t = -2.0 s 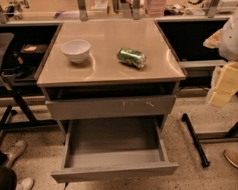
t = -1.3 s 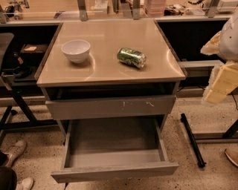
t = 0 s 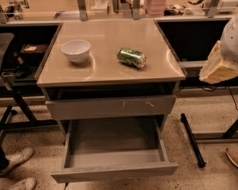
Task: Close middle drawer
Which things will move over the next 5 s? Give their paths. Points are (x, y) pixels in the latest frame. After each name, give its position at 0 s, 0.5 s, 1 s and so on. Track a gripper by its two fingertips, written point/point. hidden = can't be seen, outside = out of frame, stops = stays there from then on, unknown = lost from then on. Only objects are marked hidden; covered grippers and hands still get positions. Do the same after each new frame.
robot gripper with yellow padded fingers: (200, 76)/(200, 79) (197, 110)/(198, 114) (191, 134)/(193, 138) (184, 154)/(185, 158) (176, 174)/(178, 178) (165, 188)/(166, 189) (161, 188)/(163, 189) (151, 183)/(152, 186) (142, 178)/(144, 181) (136, 170)/(138, 173) (134, 169)/(136, 172)

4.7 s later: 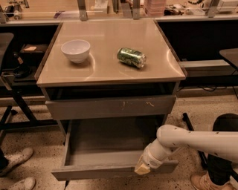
grey wooden drawer: (114, 145) (114, 144) (114, 142) (113, 140) (113, 137) (113, 134) (113, 134) (113, 130) (112, 125) stops
robot gripper with yellow padded fingers: (134, 169)/(136, 172) (133, 169)/(135, 172) (133, 168)/(135, 171) (134, 165)/(136, 168) (134, 162)/(136, 165) (134, 159)/(136, 162) (134, 159)/(136, 162) (138, 148)/(135, 173) (140, 144)/(135, 175) (138, 147)/(134, 172) (136, 150)/(134, 165)

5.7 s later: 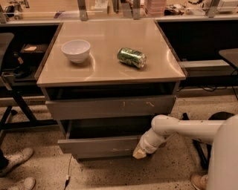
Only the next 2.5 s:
grey wooden drawer: (112, 124) (112, 123) (112, 122) (112, 122) (112, 122) (112, 117)
robot gripper with yellow padded fingers: (133, 154)/(135, 157) (133, 149)/(135, 151) (133, 143)/(135, 146) (133, 143)/(135, 146) (133, 143)/(135, 146) (138, 133)/(135, 156)

